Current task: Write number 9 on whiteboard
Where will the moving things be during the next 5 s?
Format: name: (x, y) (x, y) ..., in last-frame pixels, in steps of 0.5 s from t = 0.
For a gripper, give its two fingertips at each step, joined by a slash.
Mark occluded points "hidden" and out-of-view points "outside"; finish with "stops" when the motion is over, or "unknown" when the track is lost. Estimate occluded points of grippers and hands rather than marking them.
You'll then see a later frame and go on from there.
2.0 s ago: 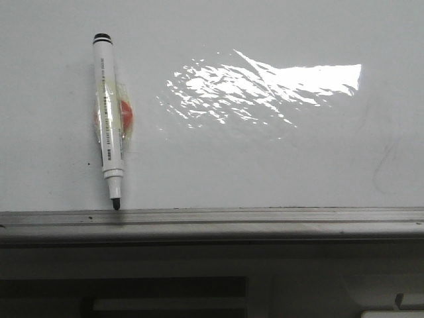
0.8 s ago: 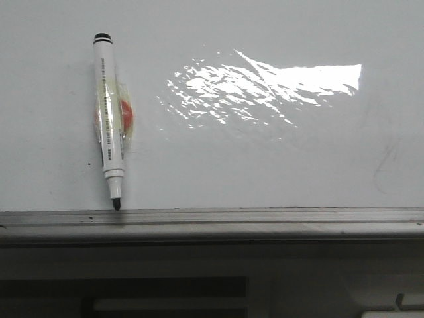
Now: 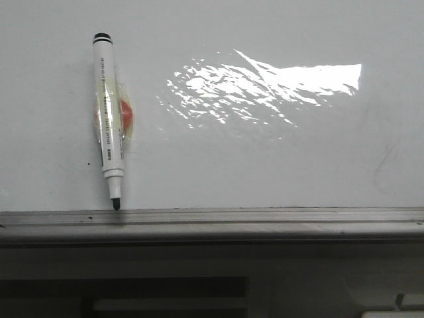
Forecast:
white marker with taped red magnet: (111, 119) (111, 119) (111, 119) (111, 119) (111, 119) (111, 119) (111, 119) (111, 119) (111, 119) (116, 123) (145, 116)
left gripper: outside outside outside outside outside (130, 137)/(99, 138) (135, 154)/(109, 149) (143, 157)/(118, 152) (139, 154)/(120, 150) (134, 157)/(122, 152) (153, 166)/(140, 156)

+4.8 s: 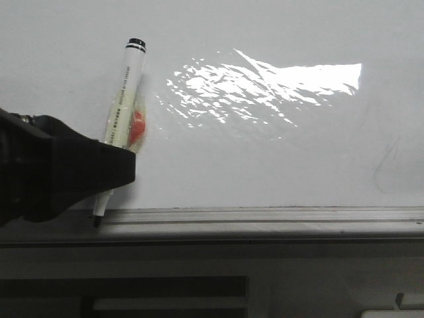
white marker with taped red magnet: (121, 129) (181, 98) (199, 97) (206, 102) (226, 61) (243, 14) (218, 10) (213, 8) (228, 26) (210, 53) (178, 55)
left gripper: (133, 167)/(123, 160) (183, 165)/(166, 150) (200, 170)/(180, 150) (210, 175)/(188, 152) (142, 124)/(118, 109) (58, 52)/(37, 49) (33, 25)/(15, 25) (33, 22)/(15, 22) (34, 24)/(16, 24) (87, 63)/(64, 51) (169, 117)/(142, 89)
right gripper: outside (333, 33)/(372, 54) (273, 41)/(320, 50) (198, 51)/(255, 46) outside outside outside outside outside (182, 14)/(230, 6) (145, 11)/(201, 3)

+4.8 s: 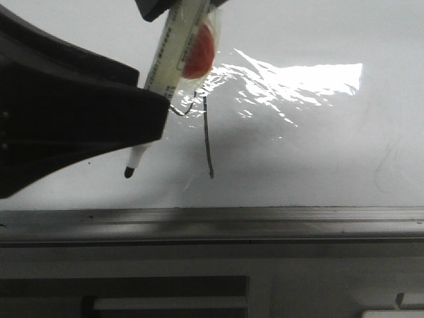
white marker with taped red magnet: (177, 54) (180, 55) (168, 61) (97, 89) (87, 113) (90, 132) stops
left gripper: (165, 119)/(136, 89) (175, 113)/(151, 89) (169, 111)/(151, 93) (106, 120)/(94, 115) (99, 137)/(87, 133) (101, 130)/(79, 132) (93, 96)/(58, 117) outside outside outside outside

